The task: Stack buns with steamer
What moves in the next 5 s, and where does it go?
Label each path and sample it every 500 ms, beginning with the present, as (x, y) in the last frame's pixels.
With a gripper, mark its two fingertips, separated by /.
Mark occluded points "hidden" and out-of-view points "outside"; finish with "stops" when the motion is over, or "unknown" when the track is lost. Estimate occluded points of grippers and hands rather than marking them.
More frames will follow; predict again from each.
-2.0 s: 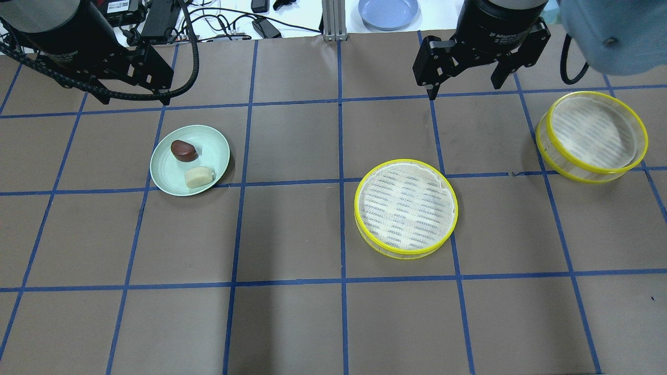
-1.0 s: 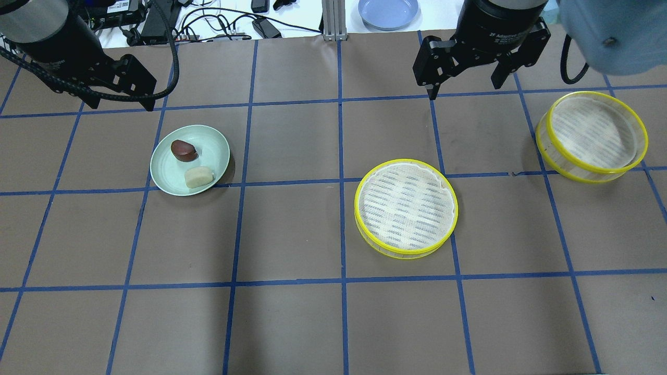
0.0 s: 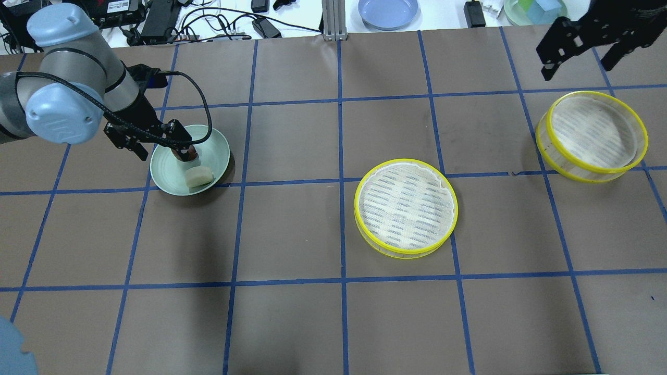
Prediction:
white bun: (199, 177) (197, 175) (195, 172) (193, 170) (196, 133) (278, 127) (350, 164) (373, 200) (375, 209) (376, 216) hidden
yellow-rimmed steamer basket: (591, 136) (591, 136) (591, 136) (591, 136) (587, 140) (591, 142) (574, 133) (520, 145) (487, 156) (456, 167) (432, 179)
robot's left gripper: (148, 158)/(186, 159) (166, 169)/(200, 169) (176, 177)/(204, 175) (188, 173)/(191, 173) (191, 135)/(194, 134) (274, 127)/(276, 125) (347, 165)/(350, 163) (372, 201)/(376, 199) (373, 209)/(391, 198) (323, 177)/(362, 162) (240, 139)/(281, 135)
robot's right gripper: (550, 77)/(605, 68) (619, 86)/(665, 74) (625, 108)/(662, 96) (624, 120)/(655, 109) (624, 127)/(632, 125) (628, 127)/(631, 126) (616, 118)/(619, 117) (568, 130)/(572, 129) (529, 143)/(533, 142) (505, 157)/(509, 156) (476, 170)/(480, 170)

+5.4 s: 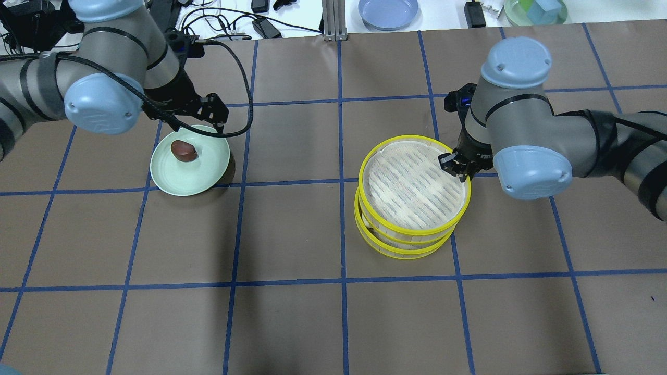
brown bun: (183, 150) (183, 150) (183, 150) (183, 150) (183, 151) (178, 147) (189, 135) (244, 130) (329, 146) (381, 174) (403, 196)
robot's left gripper: (181, 129)/(221, 131) (144, 130)/(181, 136) (152, 130)/(184, 140) (166, 140)/(193, 152) (174, 147)/(200, 159) (177, 146)/(193, 153) (178, 136)/(189, 138) (242, 127)/(251, 127) (331, 144)/(339, 141) (387, 179)/(396, 176) (386, 187)/(409, 181)
robot's right gripper: (463, 178)/(467, 177) (460, 181)/(464, 181) (457, 184)/(461, 183) (459, 187)/(465, 185) (445, 171)/(484, 163) (459, 103)/(510, 93) (464, 80)/(523, 75) (463, 91)/(521, 88) (463, 96)/(522, 92) stops

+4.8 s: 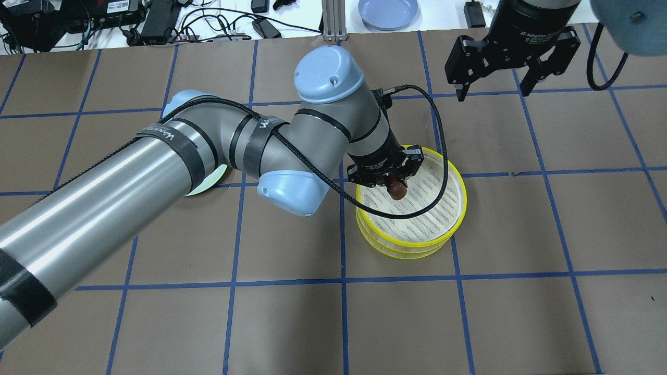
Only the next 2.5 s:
brown bun: (397, 187) (435, 212) (443, 215) stops
robot's left gripper: (394, 187)/(403, 184) (371, 182)/(412, 170) (301, 135)/(344, 123) (184, 94)/(231, 87) (114, 96)/(168, 92) (104, 101)/(161, 98)

